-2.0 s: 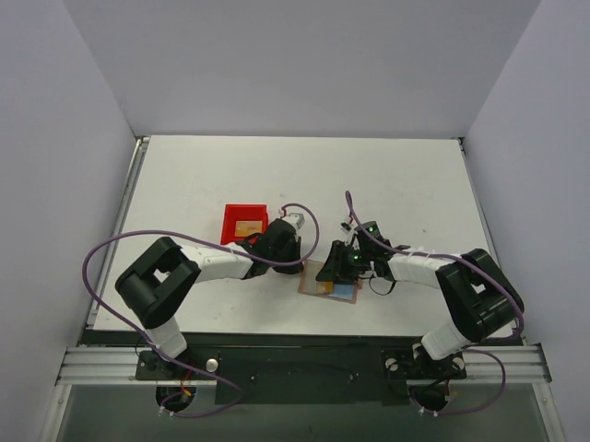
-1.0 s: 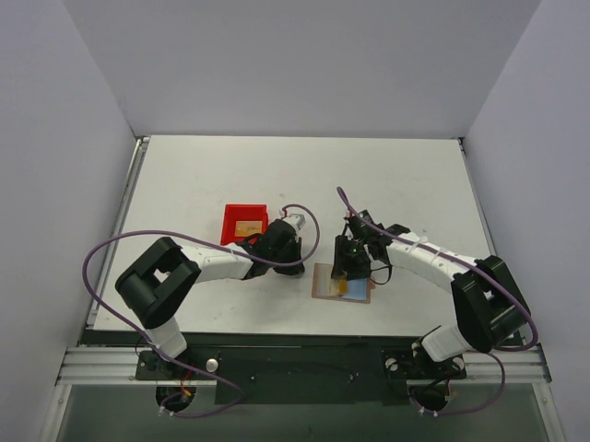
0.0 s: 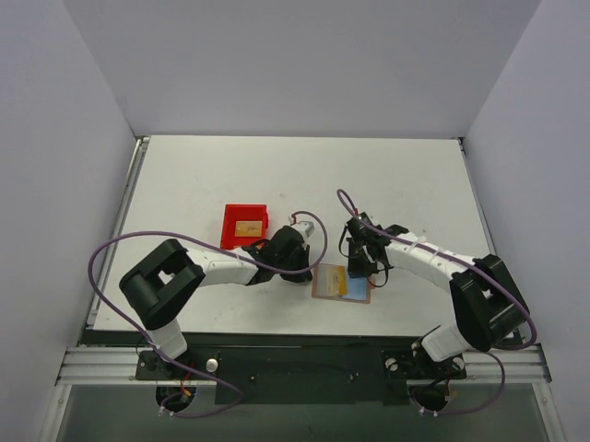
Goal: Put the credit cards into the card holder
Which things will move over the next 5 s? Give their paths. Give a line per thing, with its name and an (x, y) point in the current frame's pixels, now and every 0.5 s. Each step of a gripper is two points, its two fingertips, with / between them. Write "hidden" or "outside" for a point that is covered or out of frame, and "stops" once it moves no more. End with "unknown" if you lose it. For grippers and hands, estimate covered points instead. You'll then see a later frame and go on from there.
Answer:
gold credit card: (337, 281) (336, 281) (326, 282) stops
robot's left gripper: (311, 277)/(311, 277) (311, 277)/(311, 277) (311, 276)/(311, 276) (311, 276)/(311, 276) (312, 270)/(312, 270) (319, 264)/(319, 264) (321, 271)/(321, 271) stops
robot's right gripper: (350, 276)/(353, 276) (344, 278)/(347, 279) (336, 281)/(338, 281) (340, 279)/(343, 279) (340, 269)/(342, 269) (336, 269)/(338, 269) (335, 271)/(338, 272) (334, 272)/(336, 272) (342, 272)/(345, 272) (332, 265)/(334, 265) (331, 268)/(334, 268)

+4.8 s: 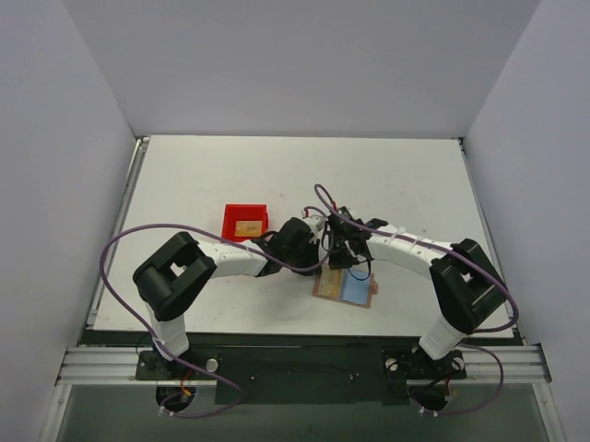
robot's left gripper: (321, 271)/(321, 271) (320, 272)/(320, 272) (320, 272)/(320, 272) (320, 272)/(320, 272) (320, 272)/(320, 272) (320, 272)/(320, 272) (320, 272)/(320, 272) (320, 272)/(320, 272) (316, 273)/(316, 273) (304, 283)/(304, 283) (313, 299)/(313, 299)
robot's right gripper: (330, 267)/(333, 267) (334, 267)/(337, 267) (340, 266)/(343, 266) (346, 271)/(348, 271) (337, 269)/(339, 269) (336, 274)/(339, 274) (342, 277)/(344, 277) (346, 277)/(349, 277) (353, 277)/(355, 277) (342, 281)/(344, 281) (341, 281)/(344, 281)

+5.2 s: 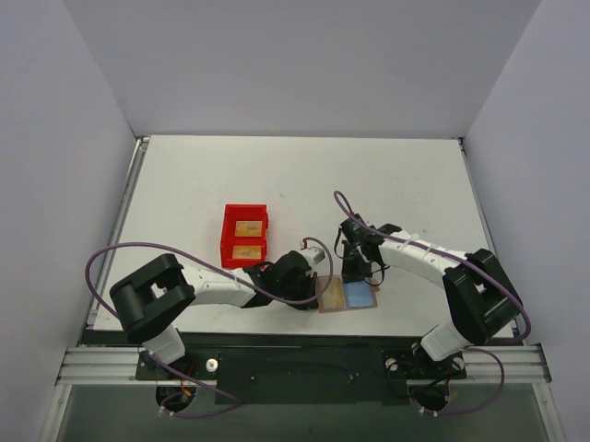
red two-compartment bin: (244, 237) (244, 237) (244, 237) (244, 237) (244, 237) (244, 237) (244, 237) (244, 237) (245, 236) (249, 233) (257, 236)
gold credit card: (246, 252) (246, 252) (246, 252) (246, 252) (246, 252) (246, 252) (246, 252) (246, 252) (247, 251) (254, 246) (264, 249)
robot's left gripper: (316, 305)/(316, 305) (312, 297)/(312, 297) (314, 292)/(314, 292) (315, 292)/(315, 292) (313, 291)/(313, 291) (293, 253)/(293, 253) (231, 220)/(235, 219) (212, 229)/(224, 227) (217, 235)/(226, 233) (225, 236)/(228, 235) (241, 247)/(243, 245)
robot's right gripper: (344, 281)/(346, 281) (343, 283)/(346, 283) (342, 286)/(344, 286) (338, 286)/(341, 287) (339, 284)/(341, 285) (341, 258)/(345, 258) (326, 241)/(333, 242) (323, 243)/(333, 243) stops

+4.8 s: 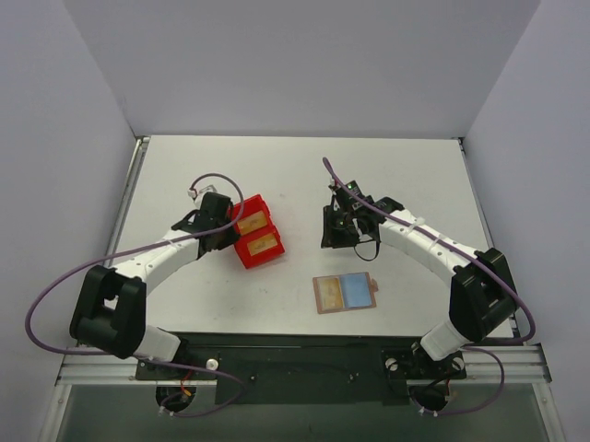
red two-compartment bin: (254, 231) (259, 244) (250, 248) (250, 248) (250, 248) (250, 248) (250, 247) (255, 244) (261, 239) (278, 245) (277, 240)
gold credit card: (252, 223) (251, 237) (242, 242) (242, 242) (242, 242) (242, 242) (241, 241) (243, 242) (245, 242) (263, 251) (265, 246)
gold credit card: (262, 244) (265, 258) (257, 262) (257, 262) (257, 262) (257, 262) (257, 260) (265, 252) (275, 242) (291, 246) (293, 237)
robot's left gripper: (233, 240)/(236, 239) (236, 257)/(239, 255) (228, 263)/(238, 255) (237, 214)/(256, 213) (229, 210)/(246, 217) (223, 214)/(237, 221) (226, 226)/(236, 230) (230, 227)/(232, 227) (230, 238)/(233, 238) (246, 254)/(249, 253) (249, 247)/(251, 247)
robot's right gripper: (323, 246)/(332, 246) (324, 248)/(333, 248) (324, 250)/(334, 250) (324, 250)/(333, 250) (323, 251)/(332, 251) (324, 253)/(333, 253) (324, 253)/(333, 253) (324, 253)/(334, 252) (324, 248)/(333, 247) (316, 237)/(324, 236) (301, 245)/(308, 242)

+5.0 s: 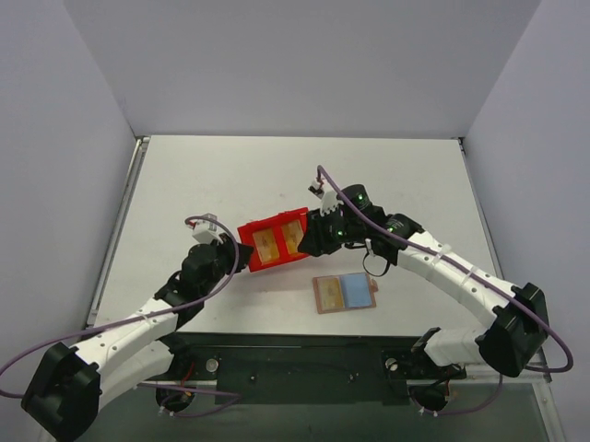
red two-compartment bin: (277, 239) (281, 241) (285, 239) (286, 237) (285, 236) (283, 236) (285, 235) (287, 235) (290, 231) stops
robot's left gripper: (249, 247)/(252, 246) (253, 249)/(256, 249) (257, 247)/(259, 247) (258, 244)/(261, 243) (258, 244)/(261, 243) (257, 246)/(260, 245) (260, 244)/(263, 243) (261, 244)/(263, 243) (264, 238)/(267, 238) stops
robot's right gripper: (298, 248)/(305, 245) (293, 249)/(300, 245) (283, 242)/(293, 237) (277, 240)/(289, 234) (277, 242)/(288, 236) (275, 245)/(286, 239) (267, 248)/(277, 241) (268, 247)/(279, 241) (273, 237)/(285, 230) (276, 231)/(289, 224) (278, 233)/(291, 226)

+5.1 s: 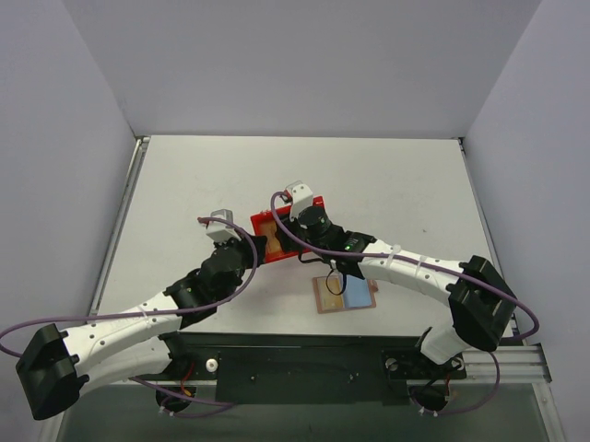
robot's right gripper: (277, 233)/(291, 226) (273, 235)/(286, 228) (271, 236)/(284, 230) (271, 236)/(283, 230) (271, 235)/(284, 229) (272, 235)/(284, 229) (274, 236)/(284, 232) (273, 237)/(281, 233) (272, 238)/(280, 233) (271, 239)/(279, 235) (273, 242)/(280, 239)

